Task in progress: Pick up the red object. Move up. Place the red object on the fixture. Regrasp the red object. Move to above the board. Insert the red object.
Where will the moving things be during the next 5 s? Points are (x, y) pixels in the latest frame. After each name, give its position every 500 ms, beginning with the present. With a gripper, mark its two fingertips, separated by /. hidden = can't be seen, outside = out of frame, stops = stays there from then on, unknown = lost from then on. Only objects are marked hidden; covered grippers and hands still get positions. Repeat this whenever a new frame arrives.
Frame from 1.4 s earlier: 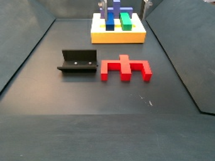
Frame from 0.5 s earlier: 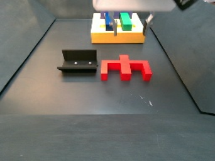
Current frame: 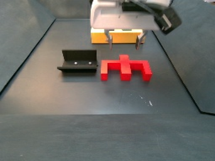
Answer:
red three-pronged block: (126, 67) (126, 67) (126, 67) (126, 67) (127, 68) (127, 68) (126, 64) (126, 59) (123, 55) (108, 51) (95, 45)
gripper: (111, 47)/(135, 47) (111, 60)/(134, 60) (112, 63)/(135, 63) (116, 62)/(130, 62) (119, 62)/(129, 62) (119, 62)/(129, 62) (119, 61)/(129, 61) (120, 49)/(131, 50) (115, 48)/(126, 49) (102, 43)/(113, 44) (91, 37)/(102, 38)

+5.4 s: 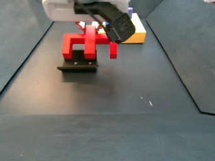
red three-pronged block: (90, 42) (86, 48) (82, 54) (81, 54) stops
gripper: (84, 33)/(96, 33) (76, 37)/(87, 37) (77, 42)/(88, 43) (70, 33)/(94, 35) (65, 36)/(89, 37) (64, 39)/(88, 40) (68, 40)/(93, 41) (72, 35)/(96, 37) (66, 36)/(91, 37) (67, 40)/(92, 41) (68, 44)/(92, 45)

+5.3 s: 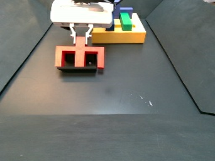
red three-pronged block: (80, 53) (78, 53) (78, 52) (77, 52) (69, 7) hidden hidden hidden hidden (119, 1) (117, 4)
gripper: (75, 44)/(86, 44) (74, 44)/(85, 44) (74, 43)/(84, 44) (72, 42)/(83, 43) outside outside outside outside outside outside outside

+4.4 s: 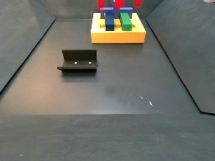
red three-pronged block: (119, 1) (118, 4) (116, 7) (116, 9) (118, 11) (118, 13) (118, 15) stops
gripper: outside outside outside outside (113, 2)/(122, 2) (115, 6)/(124, 6) stops

